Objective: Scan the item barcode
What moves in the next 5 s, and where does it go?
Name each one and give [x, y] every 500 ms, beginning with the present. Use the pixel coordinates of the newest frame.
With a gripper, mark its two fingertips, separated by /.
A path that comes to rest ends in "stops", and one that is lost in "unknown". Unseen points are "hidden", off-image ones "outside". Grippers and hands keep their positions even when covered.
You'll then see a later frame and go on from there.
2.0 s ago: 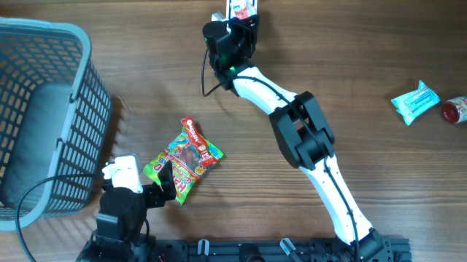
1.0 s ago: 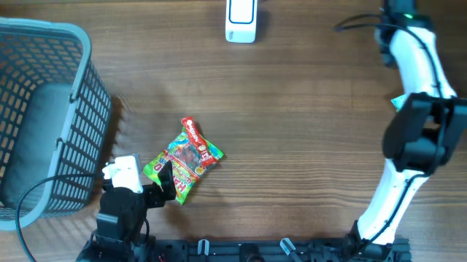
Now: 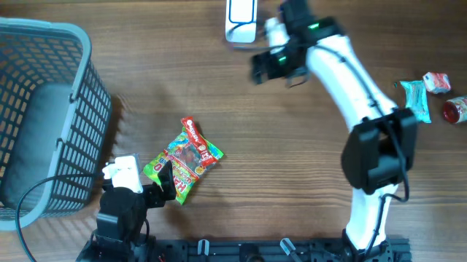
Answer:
red Nescafe stick sachet: [198, 141] [198, 141] [198, 141] [196, 142] [200, 142] [215, 126] [224, 129] [228, 106] [220, 75] [226, 95] [231, 91]
robot's right gripper: [245, 80]/[276, 74] [184, 119]/[205, 107] [186, 131]/[199, 124] [184, 130]/[190, 126] [192, 131]/[192, 131] [234, 130]/[234, 131] [239, 136]/[239, 137] [231, 86]/[231, 87] [224, 56]/[225, 57] [241, 77]/[242, 77] [274, 92]/[275, 92]

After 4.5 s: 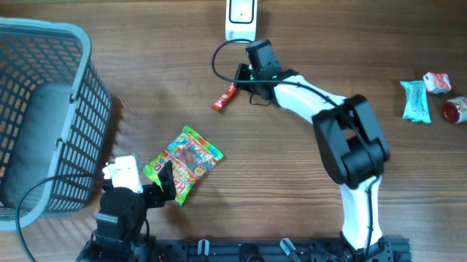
red Nescafe stick sachet: [226, 95] [231, 91] [236, 87] [240, 67] [242, 41] [244, 15] [290, 24] [365, 57] [403, 103] [387, 124] [387, 124]
robot's right gripper: [241, 77]/[242, 77] [274, 92]/[275, 92] [265, 125]/[265, 125] [262, 43]/[262, 44] [270, 3]/[271, 4] outside [273, 13]/[273, 14] [399, 29]/[399, 29] [438, 67]/[452, 97] [293, 46]/[325, 56] [205, 134]/[226, 128]

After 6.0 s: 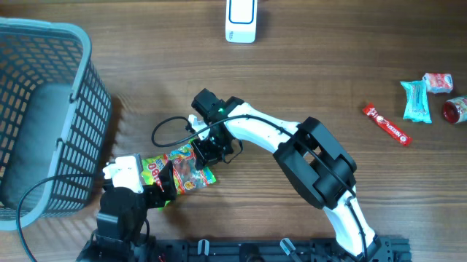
green Haribo candy bag: [177, 173] [207, 158] [219, 145] [221, 135] [221, 118] [220, 107] [227, 106] [226, 105] [222, 103] stops
robot's right gripper: [199, 168]/[199, 168] [230, 155]/[230, 155] [236, 137]/[236, 137] [235, 124]/[235, 124] [229, 102]/[229, 102] [227, 98]/[227, 98] [266, 126]/[266, 126] [261, 120]/[292, 130] [250, 115]/[277, 132] [238, 95]/[264, 113] [228, 110]/[251, 130]

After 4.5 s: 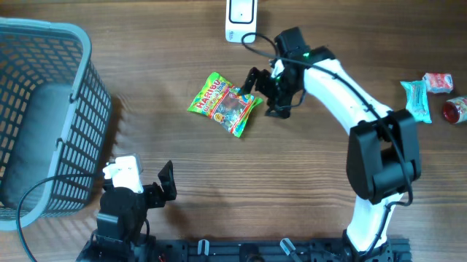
green Haribo candy bag: [223, 103] [222, 103] [216, 99] [218, 105] [244, 141] [243, 136] [251, 137] [254, 137] [261, 134] [277, 127] [275, 126]
robot's right gripper: [238, 95]/[264, 113] [228, 110]/[251, 130] [212, 109]/[227, 124] [230, 127]/[231, 127] [241, 124]/[241, 124] [241, 124]/[241, 125] [244, 127]/[245, 127] [250, 127]/[250, 127] [255, 111]/[255, 115] [272, 50]/[286, 79] [279, 108]/[308, 121]

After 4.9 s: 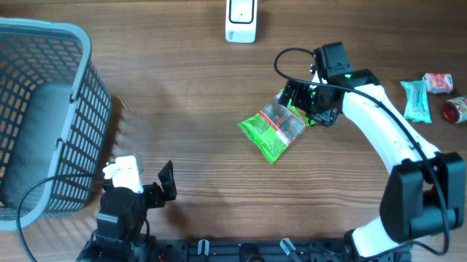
green Haribo candy bag: [277, 127] [266, 126] [263, 125] [260, 125] [258, 124] hidden hidden hidden [264, 16] [259, 21] [250, 25]
white barcode scanner: [241, 20] [241, 20] [241, 20] [241, 20] [241, 20] [241, 20] [241, 20] [241, 20] [241, 20] [236, 19] [229, 16]
robot's right gripper: [280, 102]/[310, 116] [269, 110]/[293, 124] [266, 114]/[287, 123] [264, 140]/[264, 140] [267, 114]/[267, 114] [265, 103]/[265, 102] [278, 46]/[279, 46] outside [249, 5]/[249, 5] [252, 25]/[252, 25] [239, 24]/[239, 24]

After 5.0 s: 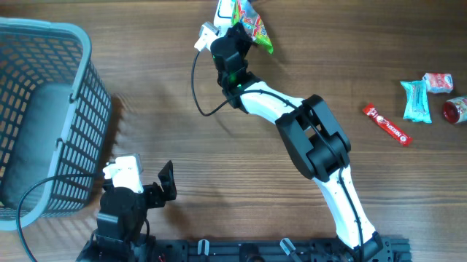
small red and white packet: [438, 82] [438, 82] [438, 82] [438, 82] [448, 82] [448, 82] [448, 82] [448, 82] [448, 82] [448, 82] hidden
teal packet: [416, 101] [416, 101] [416, 101] [416, 101] [425, 113] [425, 115] [425, 115] [425, 115] [425, 115] [425, 115] hidden
green Haribo candy bag: [250, 25] [268, 25] [352, 26] [411, 52] [436, 79] [420, 82] stops
white barcode scanner: [229, 16] [237, 20] stops
robot's right gripper: [239, 24]/[239, 24] [265, 9]/[265, 9] [357, 4]/[357, 4] [414, 48]/[414, 48] [430, 57]/[452, 55] outside/[395, 6] [292, 26]/[325, 10] [285, 34]/[298, 3] [285, 39]/[287, 4] [328, 42]/[333, 0] [442, 34]/outside

